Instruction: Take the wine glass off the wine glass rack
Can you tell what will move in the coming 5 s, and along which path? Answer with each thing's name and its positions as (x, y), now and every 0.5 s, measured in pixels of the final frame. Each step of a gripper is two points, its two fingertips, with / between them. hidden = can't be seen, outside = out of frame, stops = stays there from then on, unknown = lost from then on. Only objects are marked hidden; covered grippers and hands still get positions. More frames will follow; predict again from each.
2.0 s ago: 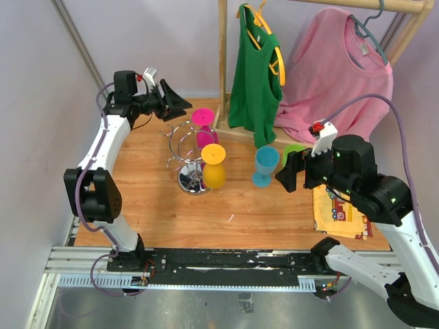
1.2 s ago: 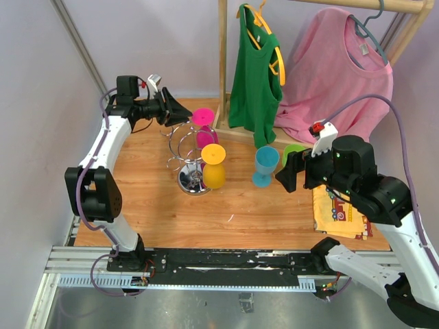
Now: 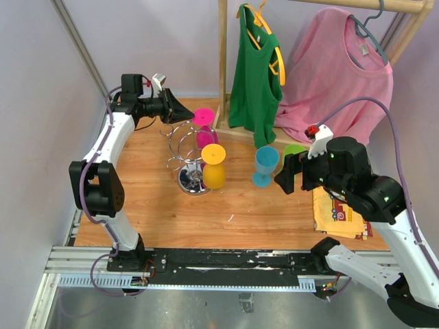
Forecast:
pink wine glass: (205, 130) (204, 129) (204, 125) (207, 125) (211, 119) (214, 113) (211, 95) (207, 74) (230, 95) (249, 138) (258, 163)
robot's left gripper: (193, 117)/(194, 115) (194, 116)/(194, 116) (195, 110)/(195, 110) (197, 109)/(197, 109) (199, 103)/(199, 103) (203, 99)/(203, 99) (202, 82)/(202, 82) (197, 72)/(197, 72) (226, 116)/(226, 116) (241, 166)/(241, 166) (241, 193)/(241, 193)
robot's right gripper: (276, 177)/(301, 168) (275, 178)/(300, 169) (275, 178)/(300, 169) (275, 180)/(300, 171) (275, 180)/(300, 171) (275, 181)/(299, 172) (274, 182)/(299, 173) (276, 180)/(300, 171) (289, 168)/(316, 159) (303, 164)/(333, 155) (302, 163)/(333, 153)

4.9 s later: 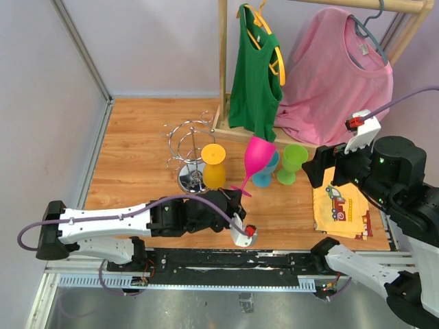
pink wine glass: (257, 162) (267, 174) (275, 180) (273, 180) (310, 157) (323, 166) (311, 177) (302, 189) (296, 194) stops
robot's left gripper: (241, 192)/(241, 192) (249, 196)/(249, 196) (251, 202)/(251, 202) (253, 200)/(253, 200) (267, 186)/(255, 196) (277, 90)/(292, 120) (160, 43)/(194, 53) (165, 69)/(194, 75) (165, 69)/(195, 75) (167, 73)/(196, 79) (165, 90)/(192, 95)
robot's right gripper: (303, 163)/(333, 153) (279, 162)/(306, 149) (273, 169)/(295, 155) (276, 178)/(280, 175) (308, 160)/(309, 159) (319, 170)/(320, 170) (302, 182)/(303, 181) (291, 189)/(291, 189) (286, 193)/(287, 193) (278, 189)/(294, 184) (285, 175)/(305, 168)

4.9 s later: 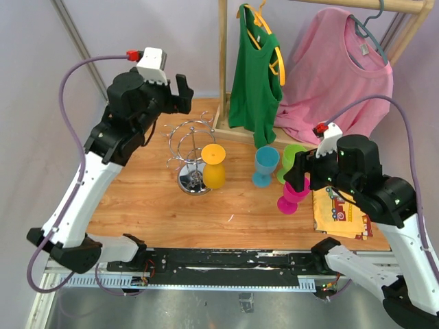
robot's left gripper: (165, 85)/(193, 90) (194, 128)/(212, 148) (202, 154)/(209, 175) (207, 164)/(209, 177) (209, 166)/(210, 175) (211, 164)/(213, 172) (216, 159)/(216, 166) (216, 159)/(217, 163) (216, 161)/(216, 162) (216, 159)/(216, 159) (211, 157)/(212, 163)
robot's right gripper: (285, 175)/(305, 168) (279, 176)/(304, 168) (280, 175)/(306, 167) (284, 177)/(311, 169) (284, 179)/(310, 171) (284, 179)/(310, 171) (283, 179)/(309, 171) (284, 180)/(310, 171) (285, 180)/(311, 171) stops

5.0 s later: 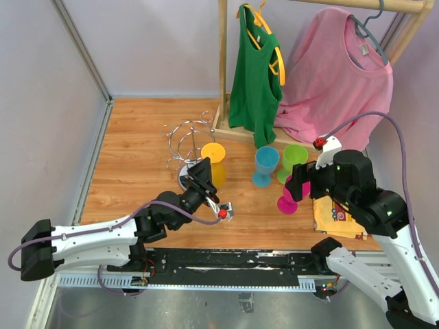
yellow wine glass: (213, 166) (213, 166) (213, 166) (213, 165) (213, 165) (214, 164) (215, 161) (218, 161) (225, 165) (232, 165) (239, 168)
robot's left gripper: (210, 158)/(212, 165) (209, 164)/(210, 172) (216, 162)/(216, 170) (214, 158)/(214, 164) (212, 156)/(213, 162) (212, 158)/(213, 161) (213, 159)/(213, 159) (217, 161)/(217, 161) (224, 163)/(224, 163) (230, 164)/(230, 164) (238, 168)/(238, 168)

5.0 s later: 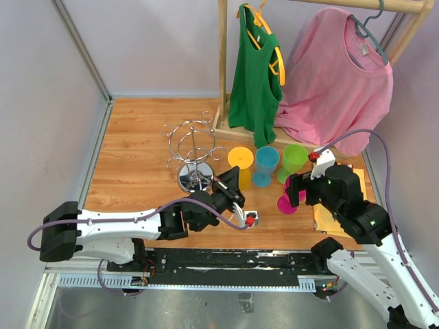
yellow wine glass: (240, 169) (247, 167) (252, 156) (268, 142) (278, 137) (277, 138) (277, 139) (276, 140) (276, 138) (275, 137) (286, 142)
robot's left gripper: (239, 168)/(239, 168) (244, 166)/(244, 166) (243, 152)/(243, 152) (248, 122)/(248, 122) (252, 121)/(252, 121) (245, 117)/(245, 117) (244, 126)/(244, 126) (243, 123)/(243, 123) (243, 121)/(243, 121) (243, 121)/(243, 121) (216, 102)/(241, 117)
robot's right gripper: (287, 189)/(313, 180) (289, 183)/(315, 175) (290, 178)/(317, 171) (293, 177)/(320, 171) (302, 175)/(331, 171) (307, 174)/(338, 171) (293, 169)/(319, 166) (279, 162)/(302, 158) (269, 158)/(289, 152) (269, 152)/(275, 151) (285, 153)/(286, 153)

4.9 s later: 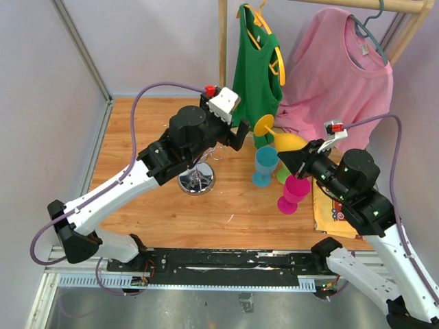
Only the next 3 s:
yellow wine glass: (285, 141) (286, 149) (272, 175) (269, 187) (271, 194) (268, 195) (268, 195)
robot's left gripper: (225, 109)/(250, 125) (178, 76)/(207, 82) (175, 80)/(204, 86) (175, 81)/(203, 86) (176, 85)/(204, 91) (177, 88)/(204, 94) (177, 90)/(204, 96)
robot's right gripper: (280, 153)/(281, 152) (282, 162)/(283, 161) (265, 185)/(266, 184) (264, 197)/(265, 196) (266, 204)/(267, 204) (260, 205)/(265, 201) (250, 199)/(269, 182)

